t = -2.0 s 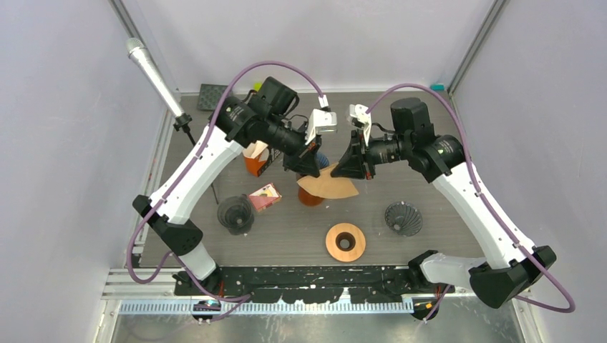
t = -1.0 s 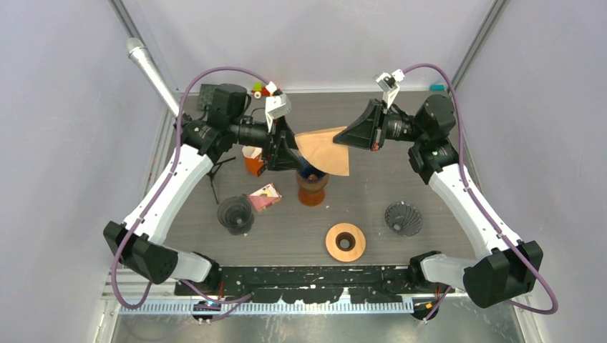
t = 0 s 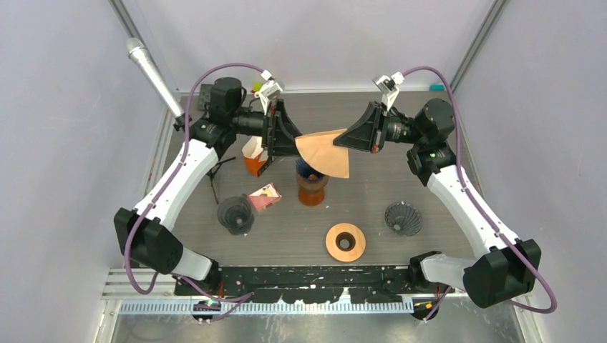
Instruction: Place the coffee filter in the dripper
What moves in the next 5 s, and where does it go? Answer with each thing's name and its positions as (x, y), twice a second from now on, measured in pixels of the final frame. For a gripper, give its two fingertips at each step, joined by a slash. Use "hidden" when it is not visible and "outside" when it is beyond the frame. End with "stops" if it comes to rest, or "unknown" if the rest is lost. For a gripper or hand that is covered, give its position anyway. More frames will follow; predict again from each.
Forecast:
brown paper coffee filter: (325, 153) (322, 145) (322, 141) (322, 137) (322, 134) (316, 125) (319, 125) (320, 127) (321, 129) (323, 131) (326, 133)
robot's left gripper: (307, 142)/(306, 152) (315, 140)/(315, 146) (320, 137)/(319, 142) (320, 137)/(319, 140) (319, 139)/(319, 139) (313, 128)/(314, 128) (319, 134)/(320, 134) (324, 135)/(325, 135) stops
robot's right gripper: (334, 141)/(334, 141) (332, 133)/(332, 133) (331, 130)/(331, 130) (333, 127)/(333, 127) (334, 123)/(337, 123) (331, 129)/(346, 119) (323, 147)/(337, 131) (324, 147)/(337, 131) (325, 146)/(338, 132) (329, 142)/(341, 129) (333, 136)/(343, 125)

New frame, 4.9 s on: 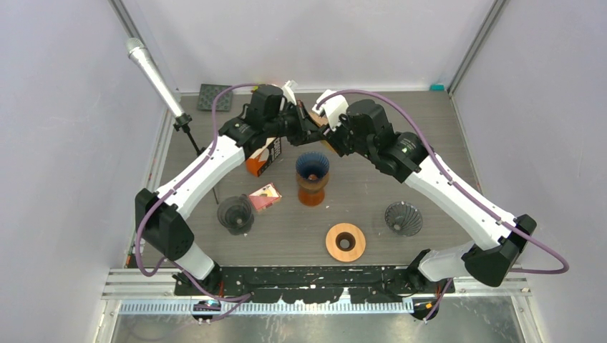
brown paper coffee filter: (325, 133) (327, 135) (327, 135) (325, 135) (323, 133) (320, 135) (314, 144) (308, 153) (303, 161) (304, 162) (304, 167)
robot's left gripper: (327, 137)/(328, 136) (329, 138)/(329, 138) (323, 139)/(324, 139) (316, 136)/(317, 136) (314, 135)/(315, 135) (314, 135)/(314, 135) (312, 137)/(313, 137) (303, 150)/(304, 151) (299, 159)/(300, 159) (303, 156)/(303, 157) (306, 161)/(307, 161)
robot's right gripper: (331, 138)/(342, 127) (333, 134)/(342, 125) (339, 127)/(340, 127) (339, 127)/(339, 127) (341, 129)/(341, 129) (341, 128)/(343, 127) (329, 137)/(344, 126) (324, 159)/(336, 142) (331, 175)/(337, 154) (321, 176)/(322, 152) (314, 181)/(309, 156)

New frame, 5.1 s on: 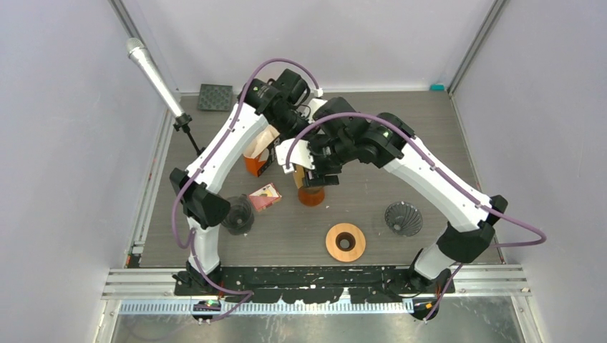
robot's left gripper: (307, 161)/(307, 162) (307, 161)/(308, 162) (307, 162)/(308, 163) (306, 163)/(307, 164) (304, 159)/(307, 162) (305, 155)/(310, 160) (307, 157)/(309, 160) (304, 156)/(307, 161) (298, 151)/(303, 158) stops
robot's right gripper: (313, 180)/(308, 155) (321, 182)/(313, 159) (322, 181)/(314, 162) (319, 176)/(315, 168) (316, 170)/(316, 170) stops

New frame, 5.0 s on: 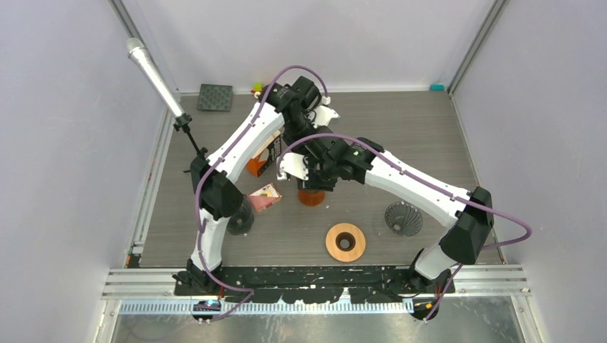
robot's left gripper: (298, 154)/(305, 162) (299, 157)/(305, 165) (300, 159)/(307, 167) (300, 157)/(306, 166) (298, 152)/(306, 163) (297, 147)/(307, 160) (296, 139)/(308, 155) (280, 130)/(296, 149) (248, 152)/(268, 171) (221, 177)/(241, 192) (213, 191)/(232, 205)
robot's right gripper: (317, 185)/(316, 172) (317, 187)/(317, 175) (317, 187)/(316, 175) (316, 188)/(316, 175) (316, 189)/(316, 173) (315, 186)/(317, 165) (326, 172)/(333, 151) (346, 151)/(360, 137) (383, 182)/(398, 172) (388, 190)/(403, 181) (389, 195)/(403, 186)

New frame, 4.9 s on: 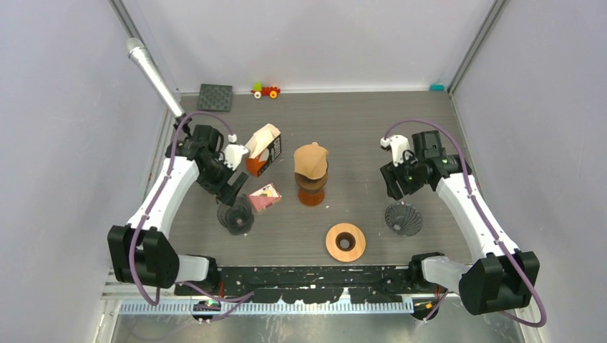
dark glass server cup: (236, 215) (236, 215) (238, 212) (249, 208) (269, 216) (271, 220) stops
robot's left gripper: (213, 189)/(233, 203) (218, 195)/(230, 204) (230, 206)/(230, 207) (240, 200)/(240, 200) (262, 207)/(263, 207) (264, 210)/(265, 211) (262, 212)/(266, 216) (257, 183)/(267, 196) (251, 175)/(263, 190) stops
robot's right gripper: (389, 194)/(403, 185) (389, 197)/(403, 188) (389, 198)/(402, 190) (388, 198)/(401, 189) (389, 198)/(402, 190) (387, 198)/(400, 189) (362, 207)/(370, 192) (348, 243)/(346, 225) (345, 236)/(346, 216) (347, 237)/(348, 219) (347, 236)/(348, 223)

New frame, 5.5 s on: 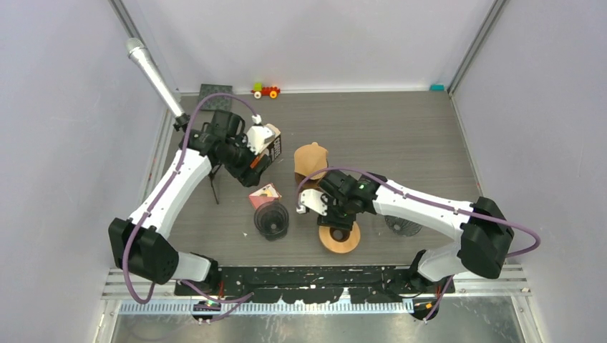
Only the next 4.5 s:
wooden ring holder: (340, 234) (297, 230) (279, 223) (272, 218) stops
robot's left gripper: (244, 168)/(258, 182) (229, 149)/(247, 160) (203, 134)/(231, 145) (204, 133)/(231, 144) (213, 140)/(238, 152) (216, 140)/(240, 152) (217, 140)/(240, 152) (219, 141)/(242, 152) (223, 134)/(246, 143) (236, 143)/(256, 158)
robot's right gripper: (339, 228)/(340, 214) (294, 222)/(292, 208) (278, 213)/(277, 200) (273, 213)/(272, 199) (272, 209)/(272, 196) (272, 209)/(272, 196) (272, 210)/(272, 197) (271, 212)/(271, 193) (282, 210)/(283, 187) (303, 195)/(306, 170)

